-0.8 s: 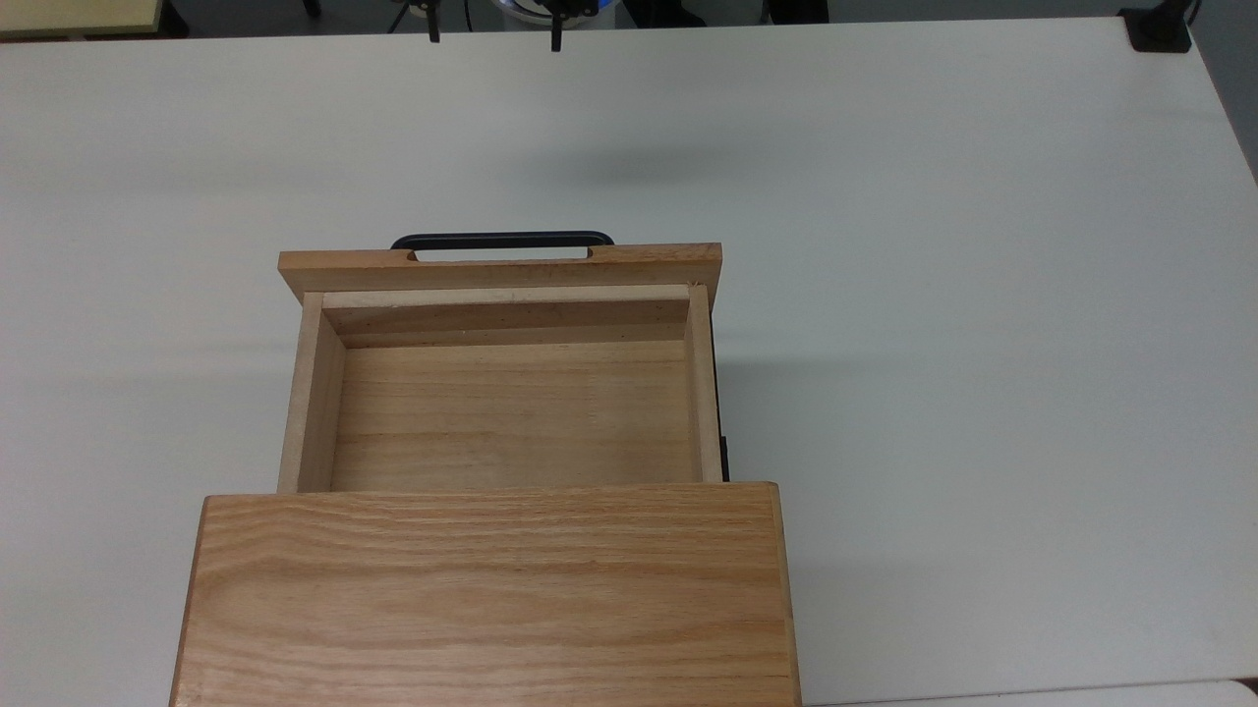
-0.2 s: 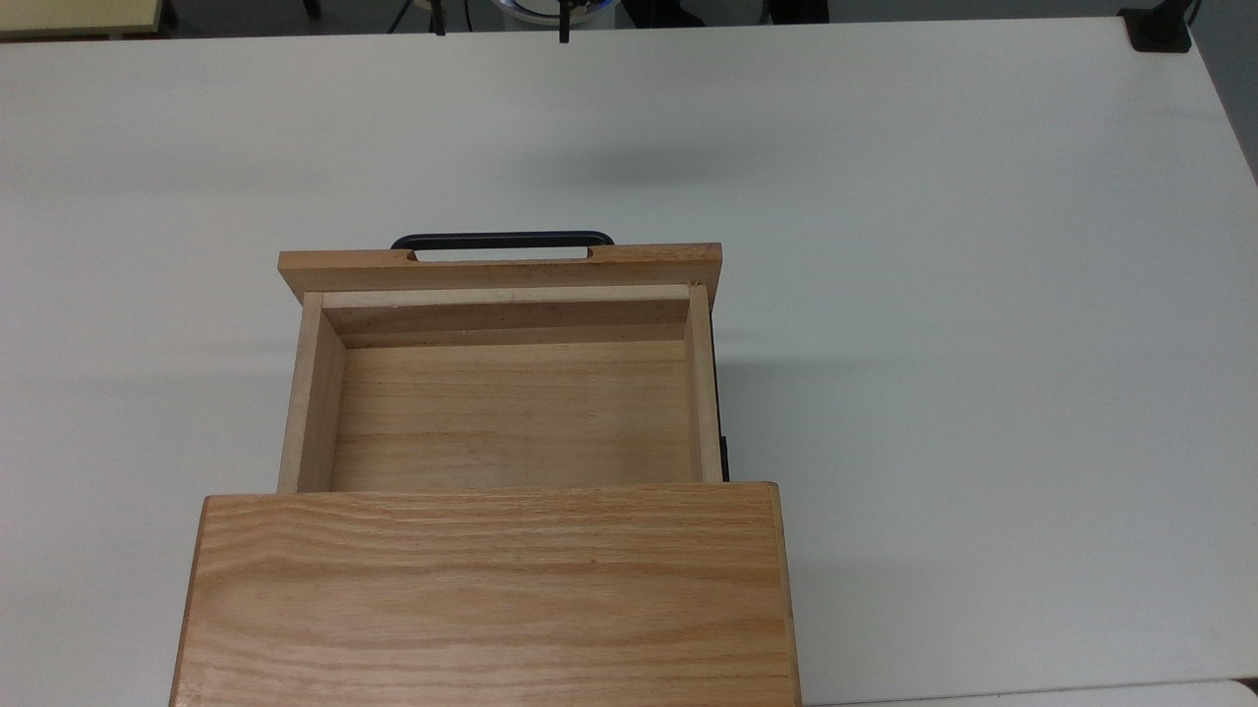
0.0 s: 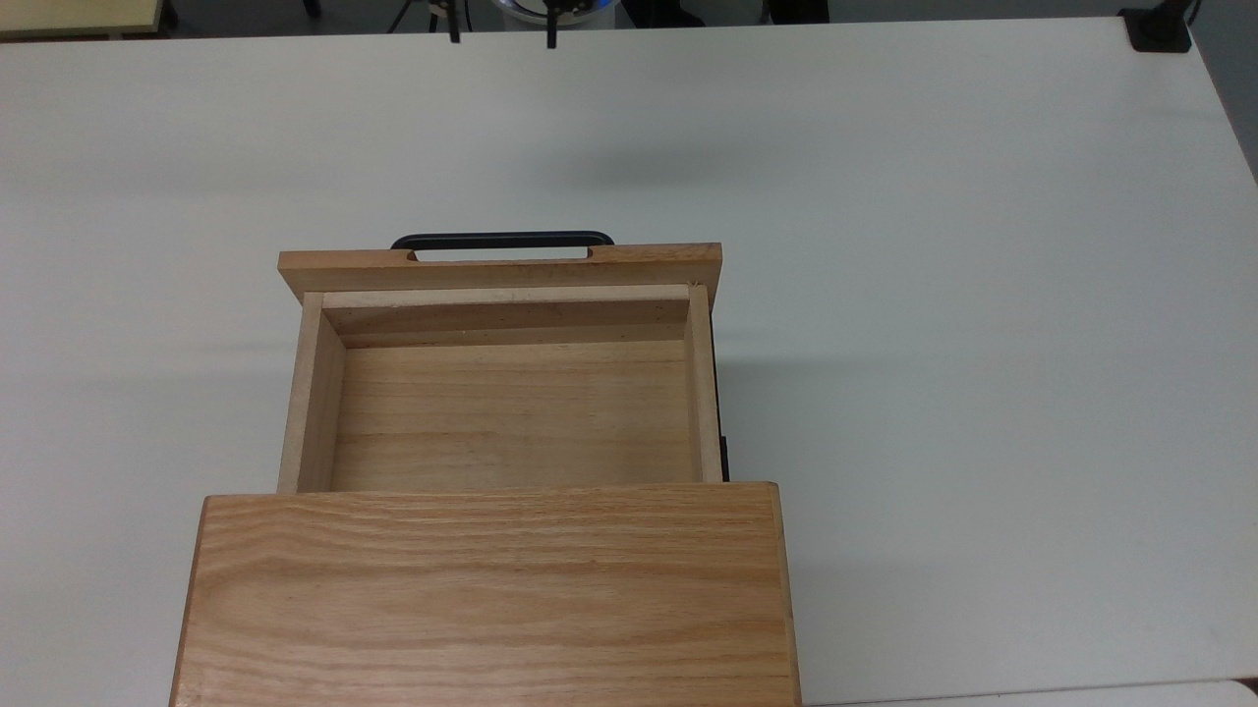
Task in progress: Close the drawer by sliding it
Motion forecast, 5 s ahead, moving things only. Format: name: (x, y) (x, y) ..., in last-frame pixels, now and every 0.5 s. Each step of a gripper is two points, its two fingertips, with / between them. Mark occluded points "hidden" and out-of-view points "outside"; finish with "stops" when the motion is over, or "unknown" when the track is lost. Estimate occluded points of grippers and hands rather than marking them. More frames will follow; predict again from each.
wooden drawer with black handle: (503, 399) (503, 399) (503, 399) (503, 399) (502, 416) (496, 522) (491, 618) (489, 640) stops
gripper: (461, 43)/(547, 47) (508, 62)/(512, 62) (518, 123)/(522, 123) (525, 229)/(529, 230) (523, 284)/(527, 284) (501, 383)/(506, 383) (492, 475)/(497, 475) (483, 491)/(488, 491) (504, 364)/(508, 364) (518, 129)/(522, 129) (476, 41)/(522, 45)

